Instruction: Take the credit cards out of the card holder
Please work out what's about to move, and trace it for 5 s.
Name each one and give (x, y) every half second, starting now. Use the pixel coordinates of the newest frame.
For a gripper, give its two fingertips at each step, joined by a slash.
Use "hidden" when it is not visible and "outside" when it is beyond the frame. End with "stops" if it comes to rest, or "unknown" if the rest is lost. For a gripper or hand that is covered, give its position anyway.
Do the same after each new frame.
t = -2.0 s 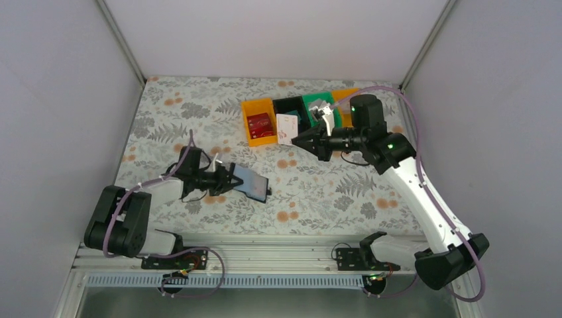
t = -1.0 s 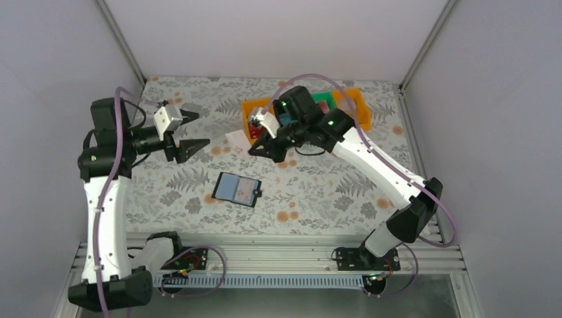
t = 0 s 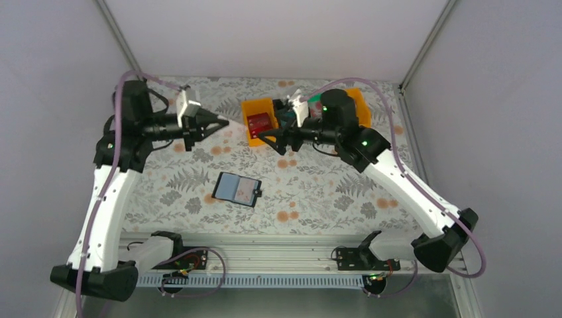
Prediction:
white floral VIP card: (233, 124) (229, 91) (233, 91) (271, 96) (327, 95) (349, 96) (344, 96) (336, 92) (259, 124) (254, 123) (256, 114)
robot's left gripper: (227, 121)/(228, 122) (224, 77)/(224, 77) (229, 80)/(229, 81) (223, 93)/(238, 97) (210, 128)/(231, 128) (213, 138)/(233, 137) (213, 140)/(234, 139) (228, 120)/(241, 128) (239, 112)/(241, 134) (246, 131)/(246, 132) (251, 120)/(251, 121)
robot's right gripper: (257, 136)/(273, 115) (248, 91)/(257, 84) (238, 85)/(239, 85) (261, 89)/(261, 88) (338, 100)/(339, 100) (357, 84)/(358, 84) (355, 91)/(356, 91) (340, 86)/(341, 86) (258, 120)/(258, 119) (246, 126)/(247, 123) (265, 115)/(272, 95)

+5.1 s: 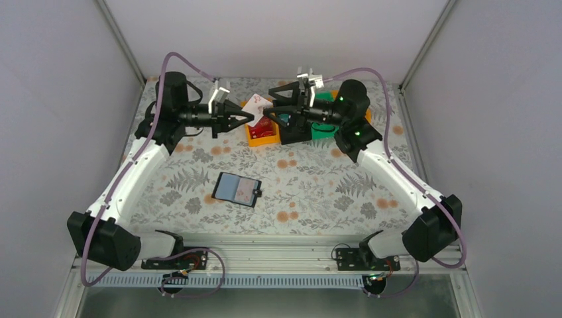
white floral VIP card: (256, 110) (261, 102) (269, 93) (338, 87) (346, 98) (354, 90) (351, 97) (347, 102) stops
robot's left gripper: (253, 116)/(253, 117) (258, 110)/(258, 111) (251, 98)/(261, 110) (224, 111)/(245, 117) (218, 117)/(239, 122) (219, 120)/(240, 124) (220, 121)/(240, 124) (220, 121)/(241, 125) (220, 121)/(241, 125) (220, 121)/(240, 125) (204, 160)/(225, 156)
robot's right gripper: (264, 111)/(269, 92) (261, 105)/(262, 99) (272, 91)/(273, 91) (344, 84)/(344, 85) (357, 82)/(357, 82) (358, 88)/(358, 88) (355, 92)/(355, 92) (347, 95)/(348, 95) (343, 93)/(348, 98) (344, 79)/(363, 90) (301, 86)/(325, 90)

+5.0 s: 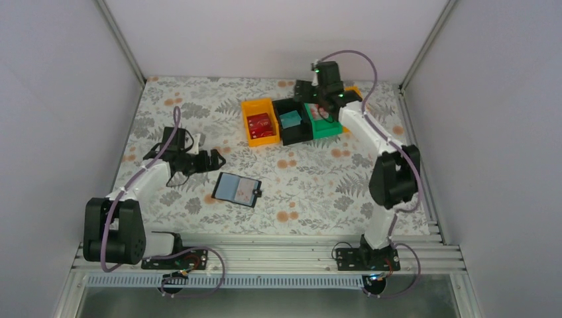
white floral VIP card: (246, 191) (246, 191) (246, 191) (248, 189) (254, 184) (267, 181) (268, 181) (266, 184) (266, 186) (262, 173) (264, 125)
black card holder with blue sleeves: (237, 189) (237, 189) (237, 189) (239, 189) (246, 186) (259, 183) (260, 183) (259, 186) (259, 188) (253, 173) (255, 125)
robot's left gripper: (203, 165)/(225, 160) (208, 184)/(228, 177) (215, 184)/(234, 180) (214, 184)/(234, 180) (209, 167)/(226, 165) (222, 164)/(238, 168) (226, 177)/(244, 177) (239, 177)/(254, 178) (248, 181)/(250, 181) (249, 166)/(251, 167) (242, 117)/(243, 120)
robot's right gripper: (295, 88)/(319, 91) (244, 182)/(265, 176) (245, 195)/(266, 190) (259, 191)/(260, 190) (253, 168)/(254, 168) (266, 156)/(266, 156) (275, 172)/(283, 171) (269, 176)/(275, 176) (267, 177)/(274, 177) (274, 141)/(283, 141) (279, 116)/(286, 102)

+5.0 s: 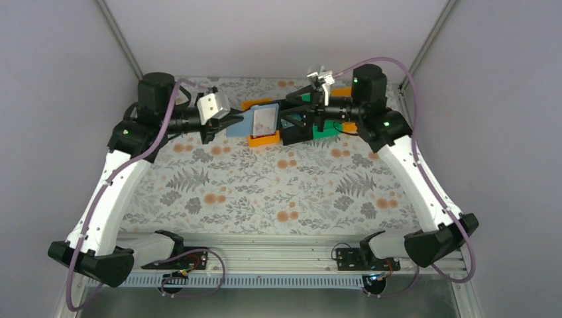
white floral VIP card: (264, 121) (268, 118) (269, 118) (267, 118) (278, 99) (255, 114) (252, 120) (253, 120) (258, 124) (263, 127) (264, 127)
black card holder with blue sleeves: (255, 120) (258, 117) (258, 118) (256, 118) (267, 97) (246, 112) (243, 117) (244, 118) (249, 123) (254, 127) (255, 127)
robot's left gripper: (241, 114)/(242, 117) (242, 111)/(243, 115) (243, 113)/(243, 117) (238, 100)/(244, 114) (216, 82)/(232, 99) (240, 113)/(247, 122) (239, 115)/(245, 124) (242, 116)/(243, 117) (246, 124)/(246, 125) (243, 127)/(244, 128) (248, 124)/(250, 133)
robot's right gripper: (280, 115)/(286, 99) (280, 114)/(289, 90) (275, 120)/(277, 103) (275, 120)/(275, 118) (283, 103)/(285, 102) (261, 118)/(262, 117) (258, 124)/(259, 122) (259, 124)/(259, 122) (260, 126)/(260, 121) (268, 130)/(268, 127) (268, 130)/(268, 128)

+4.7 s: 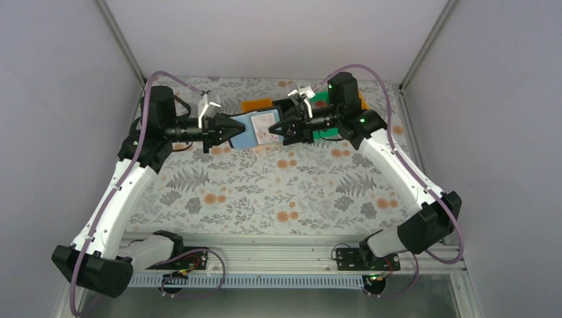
white floral VIP card: (265, 128) (263, 127) (261, 126) (262, 130) (260, 133) (250, 128) (237, 118) (237, 116) (240, 115) (246, 116) (249, 125)
black card holder with blue sleeves: (256, 128) (254, 127) (254, 126) (259, 129) (261, 130) (268, 129) (266, 150) (254, 183) stops
robot's left gripper: (245, 127)/(245, 128) (251, 123)/(253, 133) (252, 123)/(253, 123) (251, 127)/(251, 127) (251, 130)/(251, 131) (245, 128)/(246, 129) (221, 113)/(222, 114) (227, 114)/(228, 115) (229, 113)/(230, 114) (236, 118)/(236, 119) (235, 110)/(240, 130)
robot's right gripper: (269, 130)/(269, 128) (265, 130)/(265, 128) (265, 128)/(265, 125) (273, 132)/(272, 127) (274, 132)/(274, 130) (277, 131)/(277, 129) (279, 147)/(279, 147) (259, 180)/(263, 180) (271, 129)/(284, 122) (245, 126)/(249, 105) (250, 129)/(250, 128)

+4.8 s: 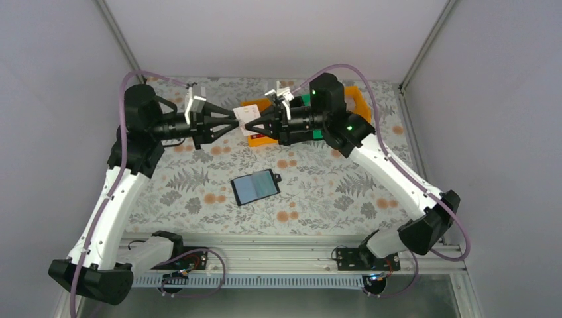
white floral VIP card: (249, 119) (249, 137) (245, 113) (241, 79) (244, 48) (247, 47) (282, 62) (328, 82) (347, 96) (345, 103) (345, 104)
robot's left gripper: (237, 115)/(238, 123) (237, 122)/(239, 140) (242, 141)/(242, 143) (229, 76)/(230, 77) (229, 40)/(229, 42) (238, 46)/(238, 47) (206, 93)/(227, 90) (196, 110)/(220, 110) (197, 115)/(221, 115) stops
robot's right gripper: (246, 126)/(246, 125) (253, 152)/(253, 151) (246, 151)/(246, 149) (259, 108)/(272, 82) (259, 73)/(261, 51) (255, 49)/(255, 49) (304, 59)/(305, 59) (355, 88)/(356, 88) (355, 89)/(356, 89) (351, 87)/(352, 87) (337, 90)/(338, 90)

